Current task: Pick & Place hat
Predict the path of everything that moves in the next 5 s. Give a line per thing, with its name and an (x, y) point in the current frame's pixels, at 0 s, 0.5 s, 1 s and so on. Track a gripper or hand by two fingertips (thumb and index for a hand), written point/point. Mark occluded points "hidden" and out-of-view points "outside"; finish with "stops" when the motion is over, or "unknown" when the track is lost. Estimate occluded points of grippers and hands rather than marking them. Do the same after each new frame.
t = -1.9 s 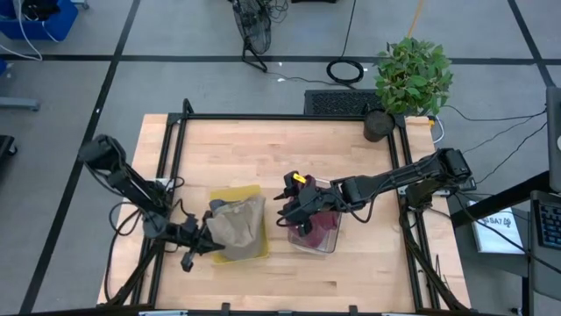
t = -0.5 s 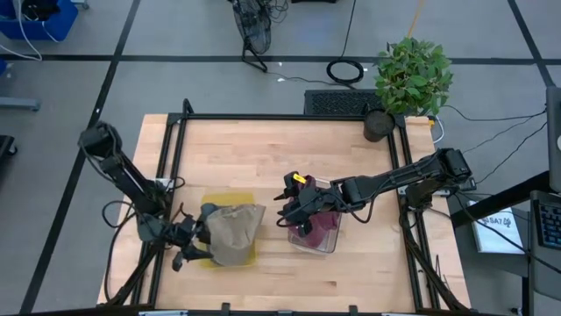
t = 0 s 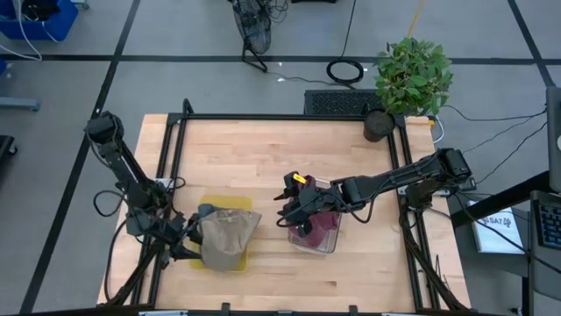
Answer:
robot's left gripper: (209, 249)/(201, 260) (206, 240)/(200, 251) (202, 222)/(198, 234) (202, 209)/(200, 220) (218, 226)/(217, 236) (225, 237)/(225, 237) (225, 229)/(226, 230) (221, 225)/(221, 228) (202, 185)/(202, 185) (196, 172)/(196, 172) (202, 179)/(202, 179)
robot's right gripper: (276, 210)/(273, 199) (276, 210)/(273, 199) (273, 218)/(270, 206) (272, 217)/(269, 205) (275, 226)/(271, 213) (297, 227)/(294, 213) (305, 237)/(300, 223) (313, 222)/(311, 210) (337, 199)/(337, 198) (341, 175)/(341, 175) (346, 174)/(346, 174)

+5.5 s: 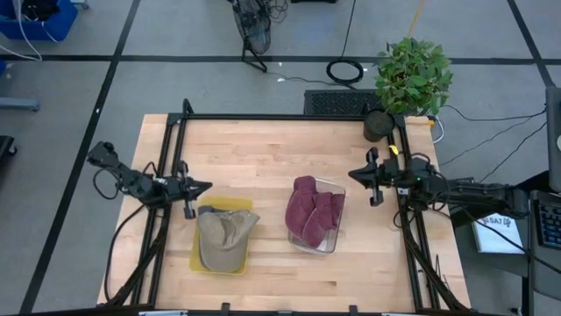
robot's right gripper: (347, 174)/(347, 174) (345, 172)/(345, 172) (344, 172)/(344, 172) (350, 175)/(350, 175) (356, 185)/(356, 185) stops

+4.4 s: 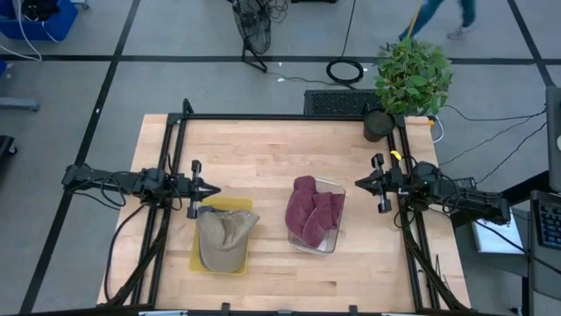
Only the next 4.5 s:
hand on the left: outside outside outside outside (207, 30)/(203, 33) (191, 54)/(187, 56) (195, 54)/(191, 57) (200, 55)/(196, 58) (208, 57)/(204, 60) (212, 59)/(209, 61)
hand on the right: outside outside outside (297, 39)/(300, 42) (290, 44)/(292, 46) (270, 43)/(272, 46) (270, 43)/(273, 46) (275, 41)/(277, 44) (280, 41)/(283, 43) (284, 40)/(287, 43)

